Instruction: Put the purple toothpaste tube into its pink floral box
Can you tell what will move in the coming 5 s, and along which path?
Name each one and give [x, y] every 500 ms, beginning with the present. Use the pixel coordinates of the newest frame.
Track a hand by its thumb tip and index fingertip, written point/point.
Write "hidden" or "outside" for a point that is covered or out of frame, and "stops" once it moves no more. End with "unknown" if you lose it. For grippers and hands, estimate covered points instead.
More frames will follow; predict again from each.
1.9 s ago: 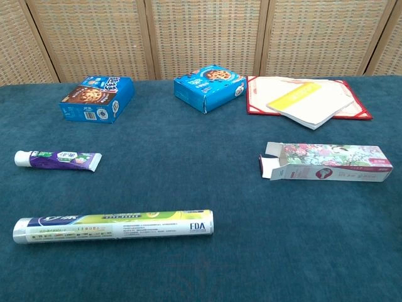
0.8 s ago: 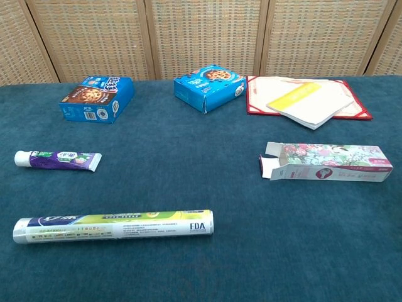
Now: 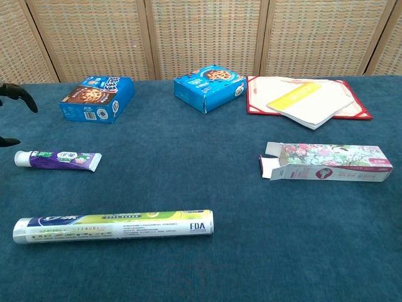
purple toothpaste tube: [58, 160] [58, 160] [58, 160] [58, 160] [57, 161] [56, 160] [62, 145] [66, 121] [66, 100] [65, 94] [65, 93]
left robot hand: [19, 142]/[36, 112] [27, 157]/[41, 132] [26, 165]/[41, 142] [38, 172]/[51, 148] [44, 174]/[54, 152] [49, 172]/[51, 154] [56, 154]/[56, 138] [61, 129]/[59, 114] [61, 109]/[58, 92] [60, 102]/[57, 85] [61, 102]/[58, 85]
right robot hand: outside outside outside outside outside outside outside outside [383, 175]/[353, 103] [365, 175]/[338, 112] [354, 180]/[331, 125]

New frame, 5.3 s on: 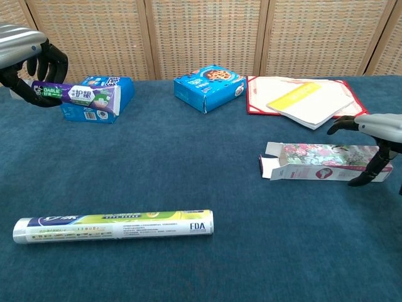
purple toothpaste tube: [66, 94] [65, 93] [64, 90] [73, 81] [92, 67] [112, 63] [133, 73] [146, 87] [151, 97] [158, 102] [168, 101]
pink floral box: [331, 162] [331, 162] [329, 162] [322, 149] [308, 135] [295, 137] [283, 137] [277, 137] [273, 138] [269, 139] [264, 138]
left robot hand: [62, 103]/[59, 85] [60, 101]/[58, 84] [59, 99]/[56, 82] [68, 91]/[65, 72] [85, 77]/[82, 56] [104, 73]/[102, 51] [125, 83]/[125, 60] [136, 96]/[138, 73] [142, 106]/[144, 83] [149, 111]/[152, 88] [162, 111]/[164, 88]
right robot hand: [349, 184]/[328, 133] [337, 184]/[325, 146] [326, 174]/[323, 145] [318, 159]/[319, 129] [304, 146]/[307, 114] [292, 149]/[295, 116] [281, 150]/[285, 117] [276, 149]/[279, 116] [272, 151]/[275, 117] [267, 152]/[271, 118] [262, 152]/[266, 117]

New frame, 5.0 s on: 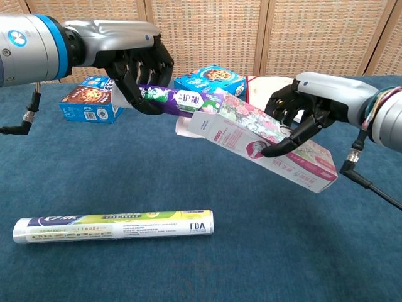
purple toothpaste tube: [168, 101] [175, 101] [166, 97] [162, 101] [170, 99] [175, 94] [175, 89] [174, 81] [175, 76] [182, 82] [195, 85]
pink floral box: [264, 138] [260, 133] [259, 135] [260, 133] [260, 134] [263, 136] [263, 139] [259, 139] [255, 140] [251, 139] [246, 137]
left robot hand: [162, 111]/[164, 88] [171, 115]/[170, 89] [160, 109]/[161, 85] [157, 115]/[158, 89] [165, 112]/[166, 86] [169, 107]/[170, 81] [168, 99]/[168, 74] [166, 90]/[166, 65] [169, 86]/[172, 61] [179, 93]/[181, 66] [191, 95]/[196, 68]
right robot hand: [262, 152]/[266, 117] [259, 147]/[264, 110] [259, 149]/[264, 113] [259, 148]/[265, 111] [259, 149]/[264, 111] [263, 151]/[267, 113] [263, 155]/[267, 116] [261, 155]/[264, 115] [257, 157]/[262, 115] [253, 158]/[258, 114] [249, 155]/[253, 110]

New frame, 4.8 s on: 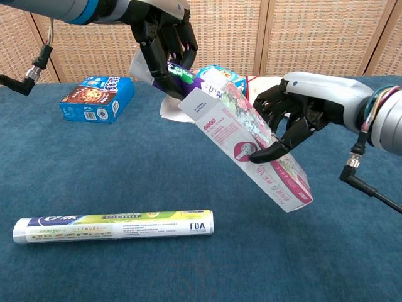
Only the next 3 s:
purple toothpaste tube: [186, 86] [209, 84] hidden hidden hidden hidden hidden
pink floral box: [247, 139] [244, 133] [254, 125] [306, 122] [365, 142] [391, 176] [397, 195]
left robot hand: [187, 98]/[187, 70] [197, 90]/[209, 65] [211, 61]/[220, 54] [162, 26]/[176, 16] [89, 45]/[106, 32] [19, 84]/[41, 62] [0, 94]/[14, 72]
right robot hand: [249, 158]/[254, 113] [247, 151]/[252, 106] [258, 140]/[263, 97] [308, 139]/[310, 98] [369, 162]/[361, 121] [399, 195]/[386, 153] [401, 209]/[393, 176]

